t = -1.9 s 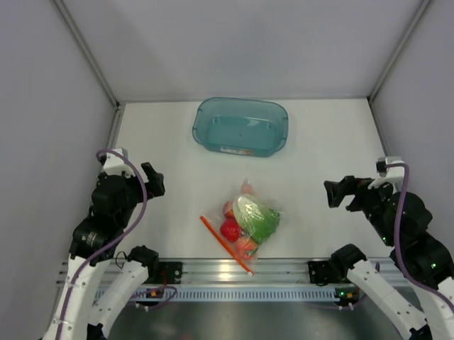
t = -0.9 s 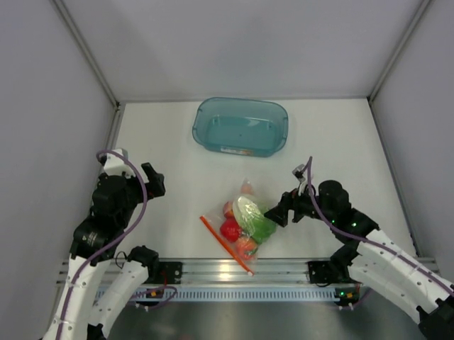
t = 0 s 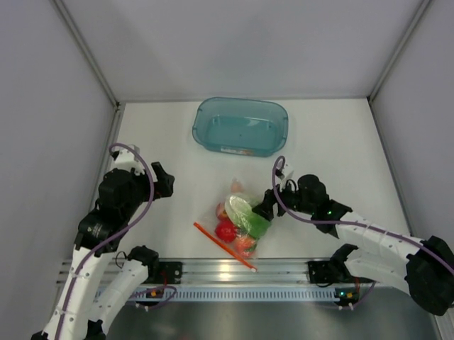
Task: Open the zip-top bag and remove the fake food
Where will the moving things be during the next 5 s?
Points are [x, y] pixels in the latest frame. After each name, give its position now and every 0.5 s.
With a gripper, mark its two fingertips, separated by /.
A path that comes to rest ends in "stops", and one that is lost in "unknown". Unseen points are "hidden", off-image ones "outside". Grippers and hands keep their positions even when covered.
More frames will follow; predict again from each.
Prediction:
clear zip-top bag with orange zipper: [235, 223] [247, 216] [262, 206] [271, 196] [275, 181] [268, 177] [266, 177] [272, 178] [275, 179] [275, 179] [269, 184]
orange fake peach: [245, 244] [255, 237] [263, 226] [267, 215] [262, 198] [248, 190] [245, 188] [250, 188] [251, 188] [249, 187] [247, 180]
red fake tomato: [226, 230] [237, 223] [250, 210] [258, 199] hidden hidden hidden hidden hidden hidden hidden
green fake lettuce: [247, 215] [258, 208] [273, 198] [280, 188] [279, 178] [267, 176] [265, 176] [270, 177] [273, 178] [273, 178] [273, 183]
dark red fake apple: [225, 211] [236, 204] [253, 194] hidden hidden hidden hidden hidden hidden hidden hidden
yellow fake lemon: hidden hidden hidden [287, 177] [295, 181] [289, 185] [289, 187] [296, 188] [299, 188] [299, 189] [287, 200]
robot's left gripper: [147, 181]/[173, 177] [151, 181]/[177, 178] [184, 196]/[202, 191] [206, 210]/[222, 205] [219, 211]/[233, 206] [236, 210]/[250, 208] [224, 198]/[242, 200] [219, 187]/[238, 199] [231, 188]/[245, 208] [240, 194]/[240, 195] [236, 178]/[237, 180]
robot's right gripper: [253, 209]/[264, 198] [266, 197]/[266, 197] [292, 183]/[293, 183] [301, 181]/[301, 181] [290, 159]/[291, 159] [276, 157]/[277, 157] [273, 157]/[274, 157] [279, 154]/[279, 155] [288, 154]/[288, 154] [286, 157]/[286, 157] [290, 162]/[306, 162]

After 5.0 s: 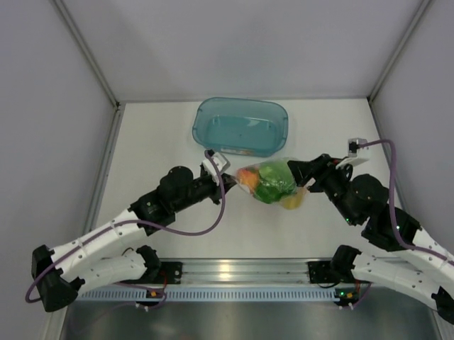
clear zip-top bag with orange zipper: [272, 182] [230, 207] [251, 207] [260, 211] [265, 214] [275, 219] [281, 227] [266, 221] [255, 219] [253, 216] [253, 214]
orange fake peach: [248, 178] [245, 197] [255, 195] [258, 201] [265, 208] [278, 216] [283, 222] [276, 218] [271, 215] [270, 211] [269, 208]
red fake tomato: hidden [226, 190] [240, 194] [245, 196] [248, 196] [256, 200] [264, 208] [256, 205] [249, 203] [247, 202] [246, 201]
green fake lettuce: [275, 181] [237, 214] [261, 211] [267, 216] [274, 223] [290, 233] [293, 241] [276, 234] [264, 232] [263, 228] [262, 226]
dark red fake apple: hidden [215, 196] [236, 205] [246, 209] [249, 213] [256, 219] [263, 226] [245, 217] [232, 212] [229, 211] [227, 209]
yellow fake lemon: [292, 199] [215, 219] [251, 224] [260, 228] [263, 234] [276, 242] [281, 251] [258, 239] [242, 233] stops
robot's left gripper: [236, 179]/[237, 181] [250, 182]/[251, 183] [247, 182]/[248, 184] [254, 187]/[255, 189] [241, 162]/[254, 189] [249, 183]/[252, 214] [256, 205]/[256, 205] [253, 205]/[253, 205] [250, 200]/[250, 201] [248, 197]/[248, 197] [243, 193]/[243, 193]
robot's right gripper: [290, 161]/[305, 162] [252, 190]/[269, 172] [247, 193]/[262, 179] [253, 190]/[254, 189] [258, 192]/[258, 192] [280, 206]/[280, 205] [280, 212]/[281, 211] [278, 211]/[281, 202] [275, 213]/[281, 200] [282, 214]/[289, 199] [278, 211]/[283, 201]

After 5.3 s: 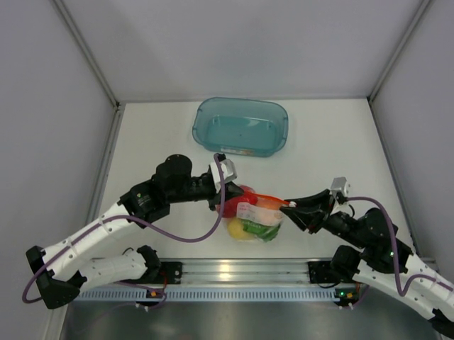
clear zip-top bag with orange zipper: [253, 212] [251, 210] [250, 211] [250, 213] [252, 213] [262, 215] [275, 221] [271, 223] [269, 222] [275, 220] [283, 217]
orange fake peach: [268, 206] [266, 205] [267, 204] [267, 206] [268, 206] [271, 208] [272, 214] [269, 216] [267, 215] [276, 210] [288, 205]
red fake tomato: [245, 200] [244, 198] [243, 198] [244, 198] [245, 198] [252, 200] [258, 208] [253, 213] [250, 212] [257, 208] [265, 203]
green fake lettuce: [261, 225] [258, 223] [257, 222] [257, 225] [259, 226] [271, 227] [287, 228] [284, 229] [283, 229] [289, 227] [298, 224]
dark red fake apple: [226, 208] [225, 205] [223, 205] [223, 207] [225, 206] [240, 211] [257, 221] [253, 225] [252, 225] [256, 223] [261, 221]
yellow fake lemon: [240, 229] [237, 226] [236, 226] [236, 228] [238, 229] [255, 232] [277, 238] [274, 239] [273, 239] [277, 239] [283, 238]
robot's left gripper: [243, 192]/[243, 192] [243, 190]/[243, 190] [243, 189]/[243, 189] [244, 189]/[244, 189] [244, 187]/[244, 187] [244, 181]/[247, 189] [261, 177]/[266, 205] [273, 189]/[273, 204] [275, 198]/[275, 201] [276, 197]/[276, 199] [263, 198]/[263, 200]
robot's right gripper: [280, 206]/[283, 201] [279, 208]/[283, 199] [278, 208]/[283, 199] [280, 207]/[284, 201] [282, 205]/[282, 205] [278, 199]/[278, 199] [271, 201]/[271, 201] [269, 206]/[269, 206] [271, 203]/[271, 203] [274, 201]/[274, 201] [293, 192]/[294, 192]

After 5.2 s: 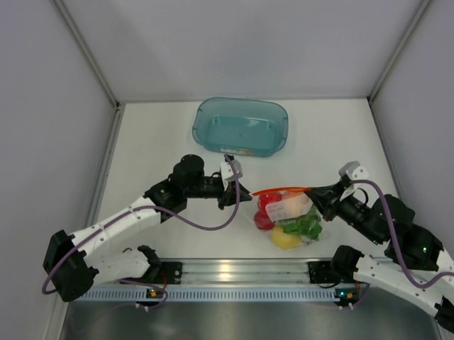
clear zip-top bag with orange zipper: [287, 215] [291, 215] [288, 218] [287, 219] [283, 221] [275, 214] [260, 203] [223, 177] [225, 184] [232, 187] [239, 188]
orange fake peach: [294, 203] [301, 201] [295, 208] [291, 210] [287, 210] [283, 202] [271, 191] [231, 164] [226, 168] [235, 170] [243, 172]
red fake tomato: [270, 201] [275, 200] [272, 205] [269, 207] [265, 209] [260, 206] [251, 200] [225, 181] [226, 186] [239, 190] [249, 194]
green fake lettuce: [302, 223] [310, 222] [306, 226] [306, 226] [300, 229] [291, 222] [272, 208] [216, 166] [220, 176] [225, 177] [232, 178]
dark red fake apple: [264, 220] [270, 219] [269, 222] [270, 223] [262, 226] [254, 223] [241, 217] [212, 199] [219, 208] [224, 207] [230, 207]
yellow fake lemon: [286, 237] [293, 236] [291, 238] [292, 238] [285, 242] [276, 236] [269, 231] hidden [209, 204] hidden hidden
robot's left gripper: [251, 195]/[251, 197] [241, 199]/[242, 202] [246, 166]/[255, 188] [251, 172]/[259, 191] [257, 180]/[263, 199] [264, 196]/[265, 198] [248, 181]/[248, 181] [220, 166]/[220, 166] [213, 171]/[213, 171] [214, 171]/[214, 171] [215, 176]/[215, 176]
robot's right gripper: [305, 188]/[306, 188] [311, 187]/[311, 187] [303, 195]/[303, 195] [299, 199]/[299, 198] [297, 197]/[297, 197] [296, 197]/[296, 196] [282, 182]/[287, 180] [251, 172]/[267, 173] [245, 177]/[251, 178] [253, 172]/[253, 172] [275, 178]/[276, 178]

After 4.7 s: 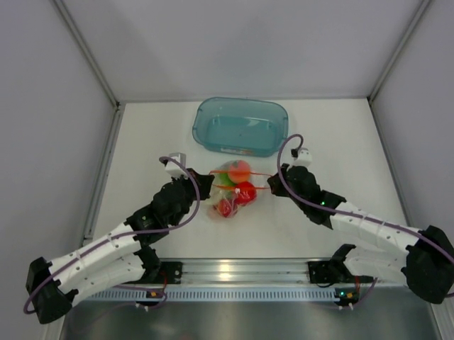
clear zip-top bag with orange zipper: [235, 188] [241, 187] [244, 188] [247, 189] [247, 190] [245, 192] [243, 194] [241, 190] [240, 187] stops
orange fake peach: [239, 171] [244, 171] [246, 172] [247, 174] [246, 175] [247, 175] [246, 175] [248, 172] [259, 150] [274, 120] [269, 134]
red fake tomato: [245, 193] [248, 193] [251, 195] [255, 197] [255, 197] [255, 195] [255, 191] [251, 192] stops
green fake lettuce: [228, 178] [234, 179] [236, 181] [238, 183] [238, 183] [239, 185] [239, 188] [237, 184] [235, 181] stops
dark red fake apple: [226, 207] [230, 207] [234, 210] [238, 212] [238, 212] [240, 212] [242, 211] [238, 211] [234, 212] stops
robot's left gripper: [211, 175]/[211, 175] [224, 172]/[224, 172] [240, 180]/[240, 180] [239, 179]/[239, 179] [238, 179]/[238, 179] [239, 179]/[239, 179] [235, 178]/[235, 178] [229, 176]/[229, 176] [221, 176]/[221, 176] [220, 176]/[220, 175] [224, 174]/[224, 174]
robot's right gripper: [270, 179]/[270, 179] [270, 179]/[274, 178] [257, 178]/[267, 175] [252, 172]/[265, 167] [246, 175]/[262, 167] [237, 177]/[257, 166] [237, 176]/[252, 168] [238, 175]/[254, 165] [255, 150]/[273, 143] [265, 113]/[282, 112] [265, 115]/[285, 113]

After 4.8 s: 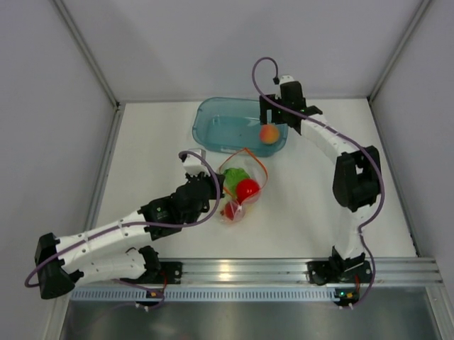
clear zip-top bag with orange zipper: [240, 186] [245, 186] [241, 189] [242, 193] [245, 196] [252, 204] [230, 185] [220, 172] [223, 172] [223, 177] [226, 182]
red fake tomato: [248, 191] [252, 191] [252, 194] [255, 201] [255, 201] [262, 172] [277, 114] [262, 126] [248, 126] [243, 137] [244, 142]
green fake lettuce: [236, 181] [239, 179] [240, 181] [244, 182] [249, 186] [254, 201] [230, 180] [218, 169] [221, 169] [224, 169] [228, 171]
dark red fake apple: [233, 210] [236, 208] [235, 208] [234, 209] [236, 212] [239, 220] [223, 203] [214, 195] [216, 195] [219, 196] [219, 200]
yellow fake lemon: [244, 207] hidden hidden hidden [253, 212] [254, 227] [239, 204] [225, 192] [228, 192] [231, 195] [234, 200]
robot's left gripper: [223, 175]/[223, 175] [225, 173]/[225, 173] [231, 174]/[231, 174] [234, 177]/[234, 177] [237, 180]/[237, 180] [233, 178]/[233, 178] [204, 167]/[204, 167] [206, 162]/[206, 162] [211, 162]/[211, 162] [215, 163]/[215, 163] [219, 172]/[219, 172]
robot's right gripper: [261, 119]/[283, 116] [256, 143]/[272, 136] [242, 192]/[260, 184] [245, 200]/[268, 192] [246, 206]/[266, 199] [249, 171]/[271, 163] [269, 112]/[291, 110] [252, 120]/[274, 117] [248, 126]/[265, 123] [224, 179]/[237, 173] [218, 199]/[233, 193]

